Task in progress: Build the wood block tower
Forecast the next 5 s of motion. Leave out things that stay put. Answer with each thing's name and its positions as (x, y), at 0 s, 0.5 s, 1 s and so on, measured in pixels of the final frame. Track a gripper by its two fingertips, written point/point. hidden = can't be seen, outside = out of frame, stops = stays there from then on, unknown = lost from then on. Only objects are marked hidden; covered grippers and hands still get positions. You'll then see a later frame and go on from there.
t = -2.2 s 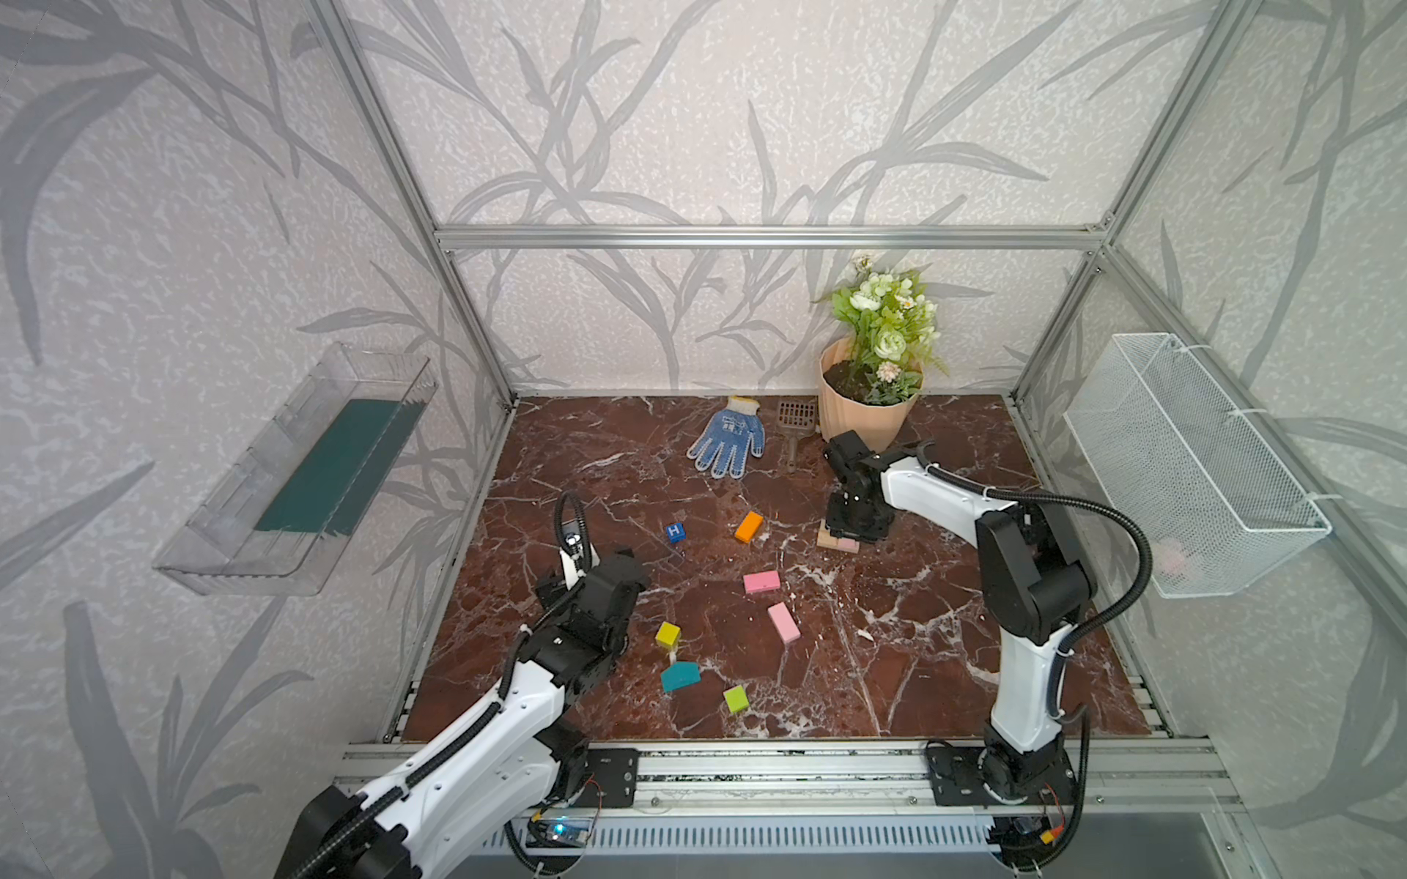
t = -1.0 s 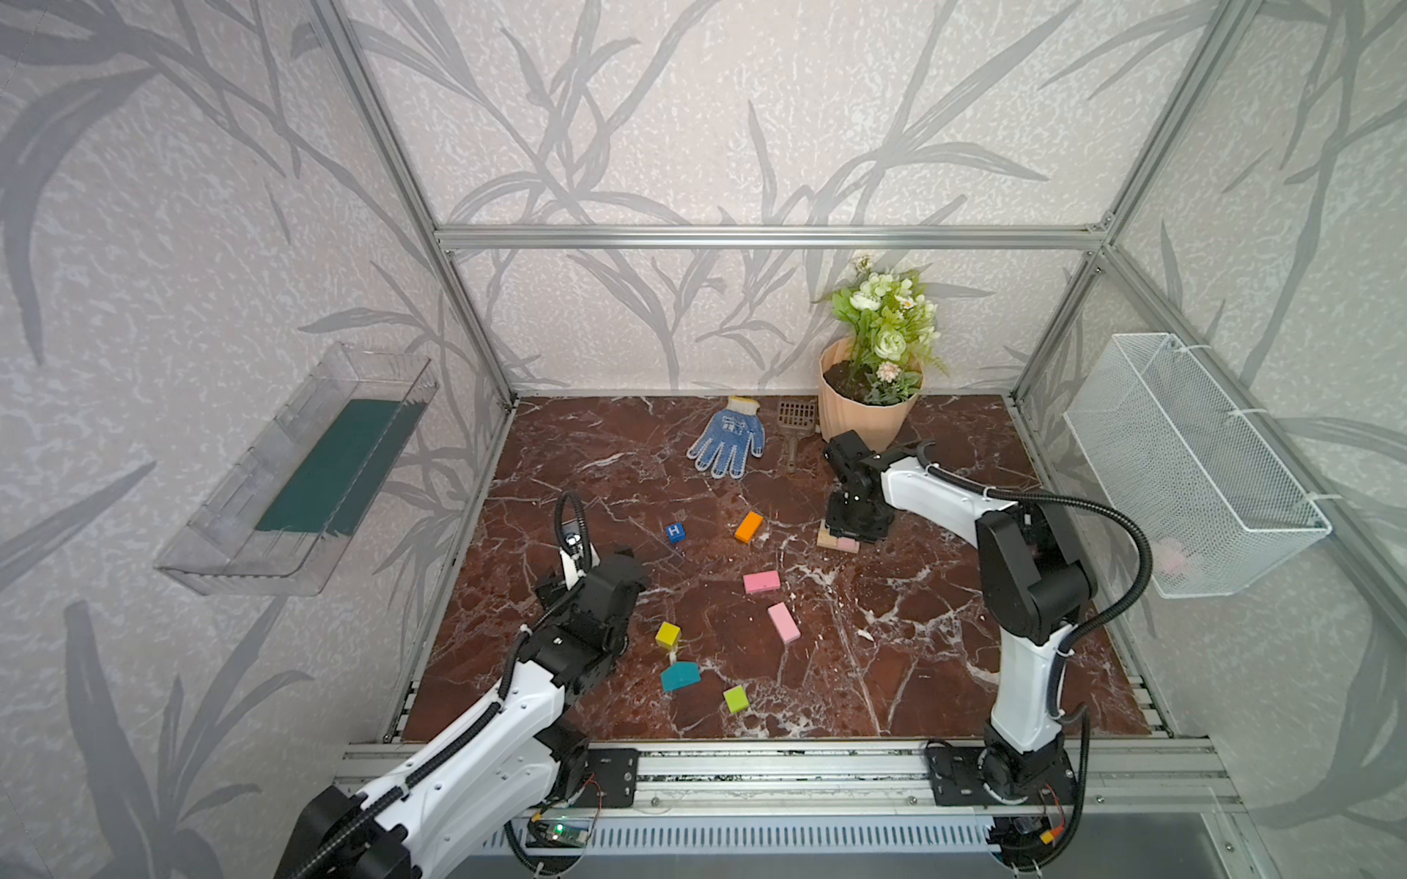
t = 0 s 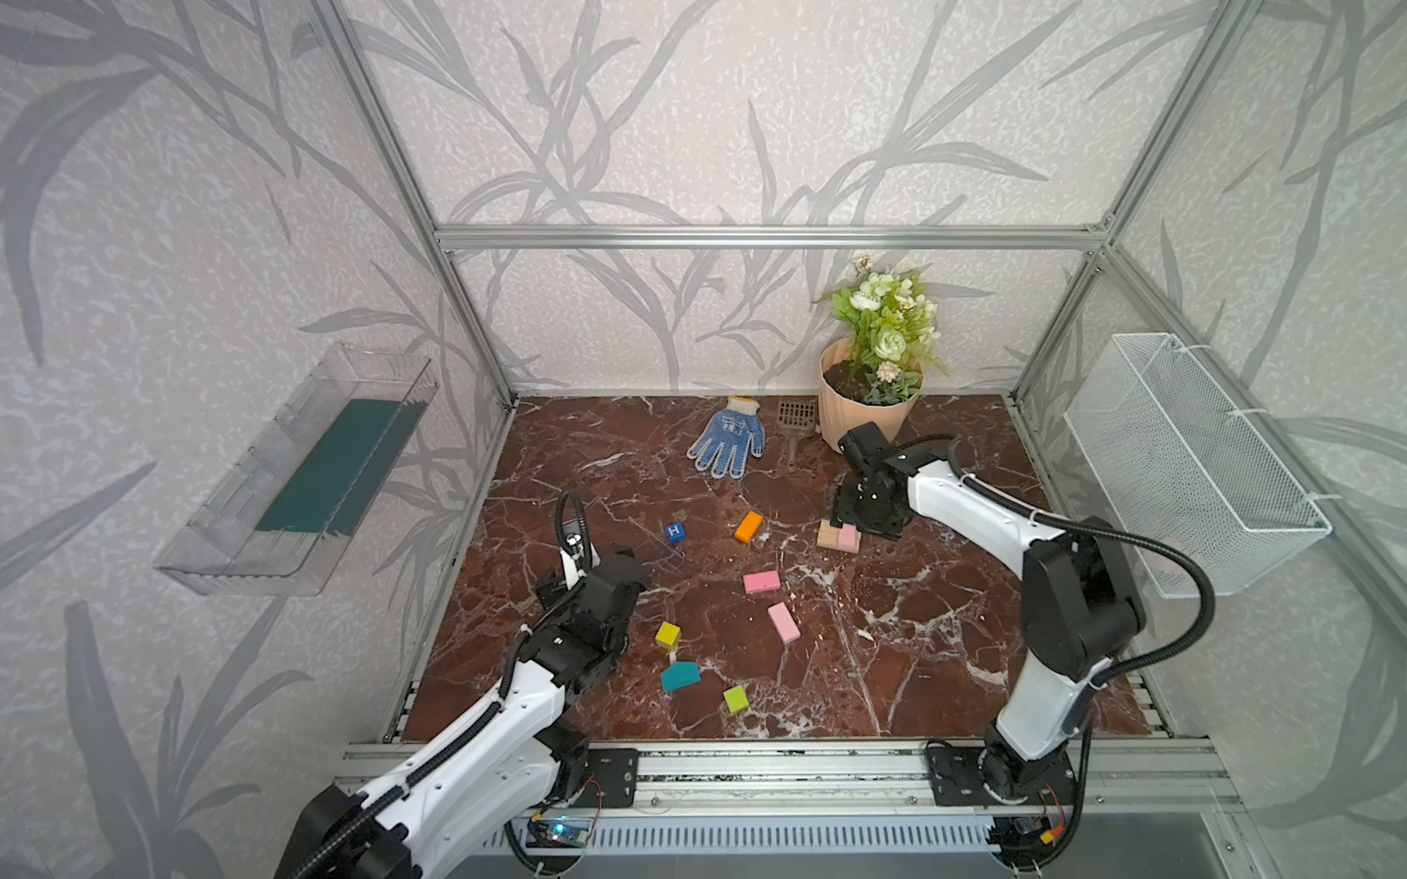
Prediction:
robot's right gripper: (836, 521)/(871, 530) (827, 508)/(873, 511) (841, 523)/(891, 521) (788, 575)/(831, 562) (785, 647)/(813, 633) (766, 653)/(792, 638) (742, 660)/(768, 640) (749, 643)/(784, 613) (752, 640)/(786, 609) (750, 635)/(778, 608) (753, 626)/(777, 604)

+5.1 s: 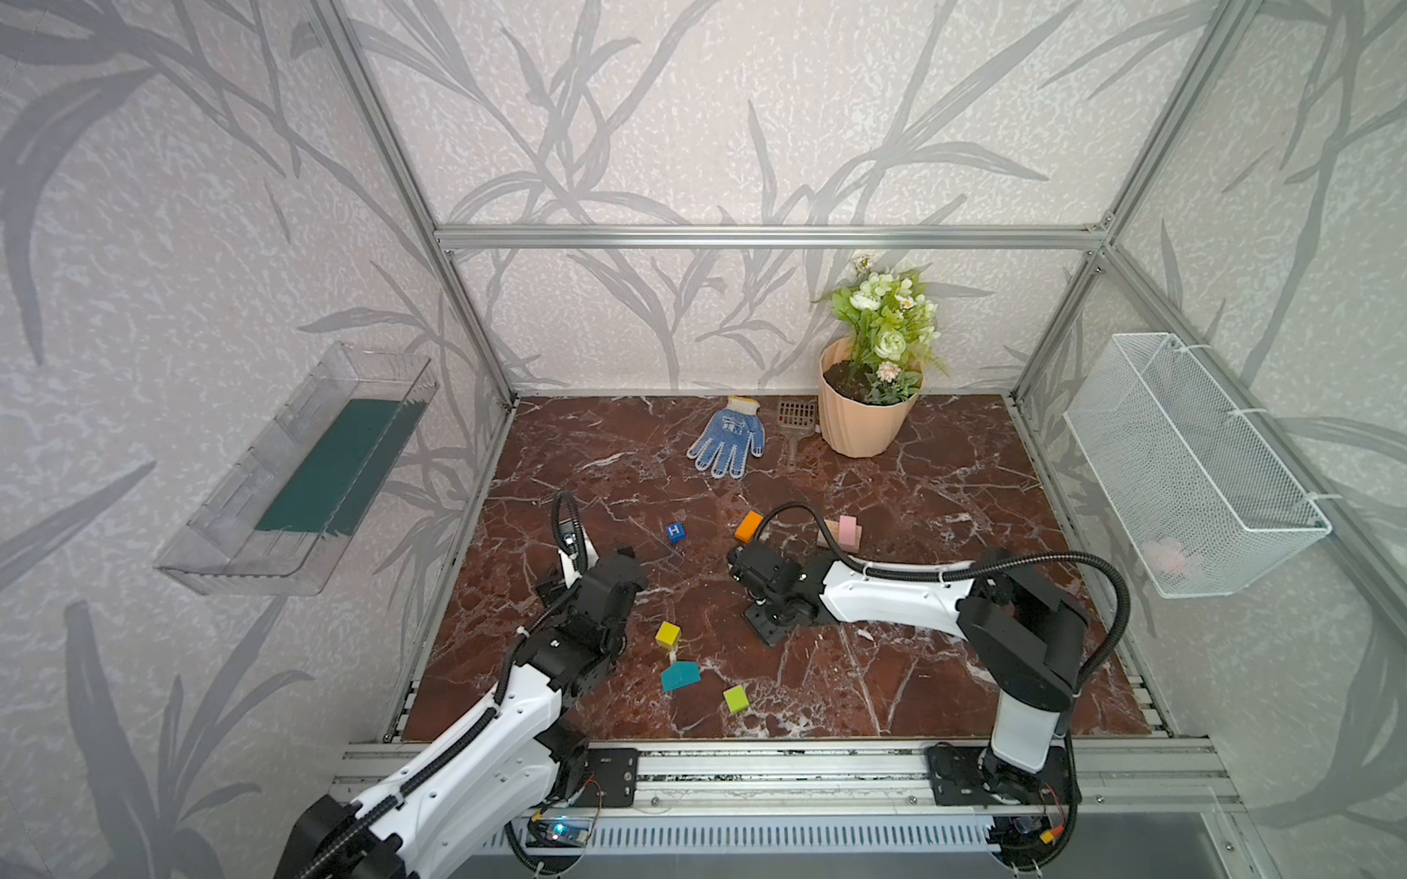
light pink block: hidden (798, 580) (795, 575) (790, 579) (796, 540) (809, 521) hidden hidden hidden hidden hidden
robot's right gripper: (754, 626)/(778, 605) (772, 598)/(798, 575) (785, 598)/(806, 568) (778, 606)/(789, 568) (788, 550)/(797, 519) (804, 540)/(813, 512) (811, 540)/(821, 514) stops

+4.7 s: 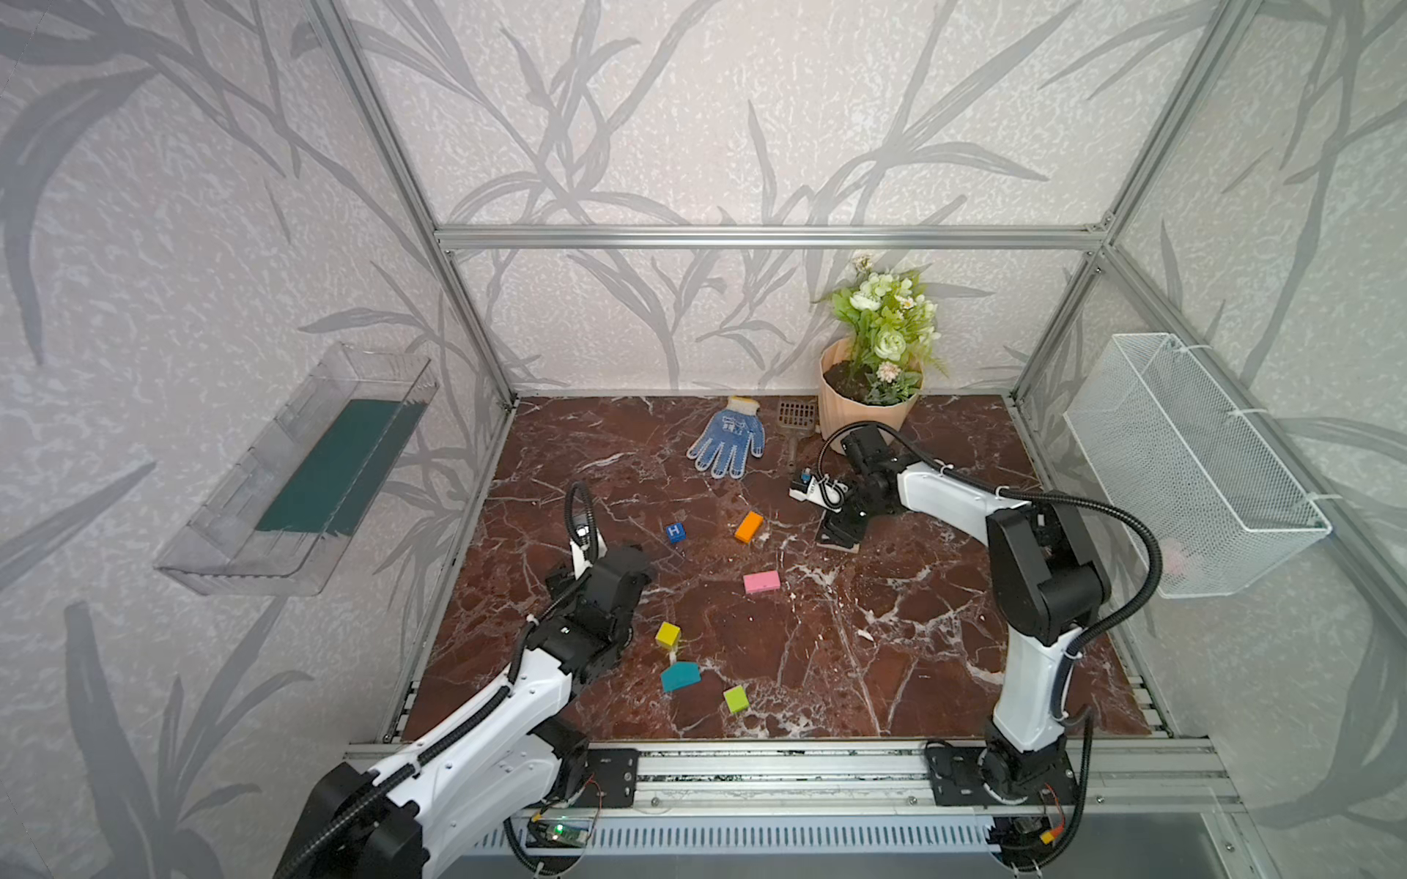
robot's left gripper: (568, 561)/(624, 544) (568, 561)/(624, 544) (568, 561)/(624, 544) (570, 561)/(625, 544) (632, 526)/(677, 517) (748, 518)/(775, 520) (772, 530)/(792, 533) (786, 526)/(806, 528) (795, 524)/(814, 525) stops
robot's right gripper: (817, 539)/(826, 515) (818, 538)/(827, 513) (815, 545)/(829, 506) (817, 545)/(834, 504) (874, 486)/(918, 477) (895, 520)/(935, 534) (885, 536)/(919, 546) (863, 528)/(895, 532) stops

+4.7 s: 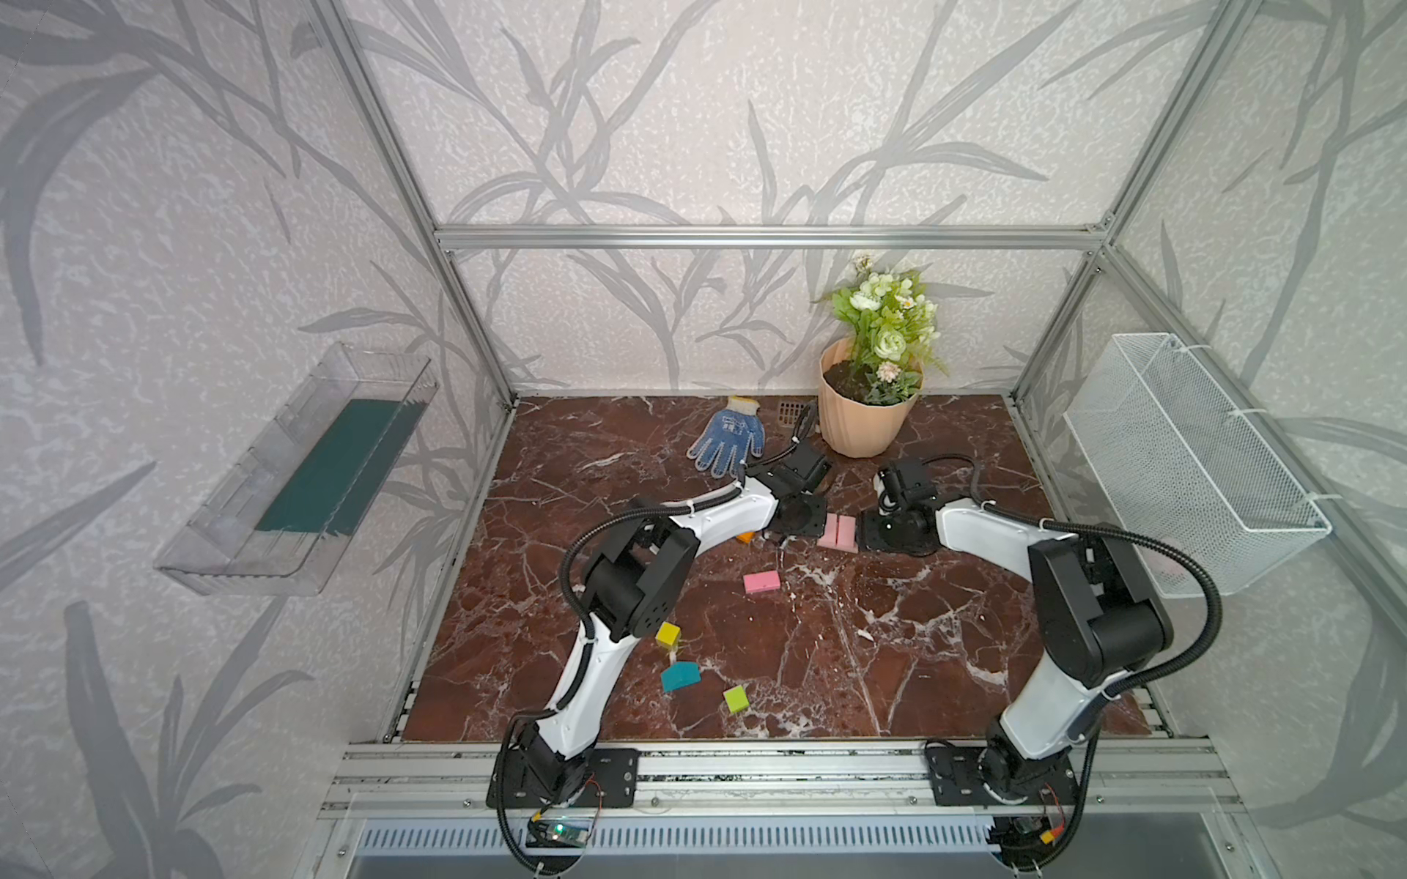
robot's left gripper: (802, 524)/(821, 525) (807, 524)/(827, 526) (813, 523)/(832, 525) (813, 523)/(832, 525) (800, 512)/(820, 514) (801, 515)/(820, 517) (802, 518)/(821, 520) (805, 519)/(824, 521) (808, 522)/(827, 524) (807, 522)/(826, 523) (766, 499)/(788, 502)

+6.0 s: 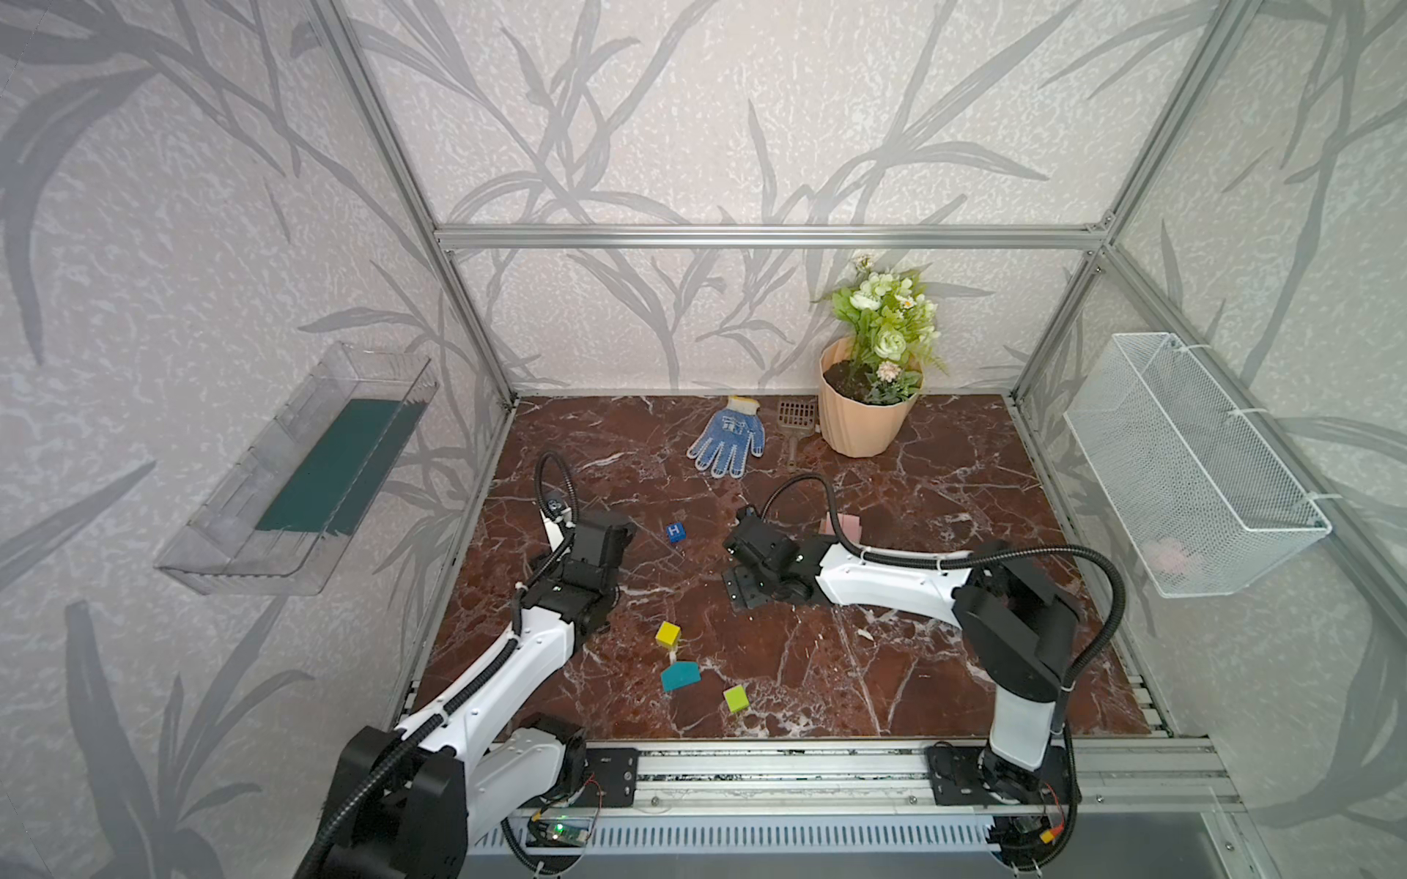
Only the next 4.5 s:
robot's right gripper: (732, 585)/(778, 568) (737, 586)/(780, 571) (740, 587)/(774, 576) (742, 585)/(772, 576) (795, 545)/(828, 542) (853, 524)/(886, 529) (838, 510)/(870, 515) (833, 514)/(864, 518) stops

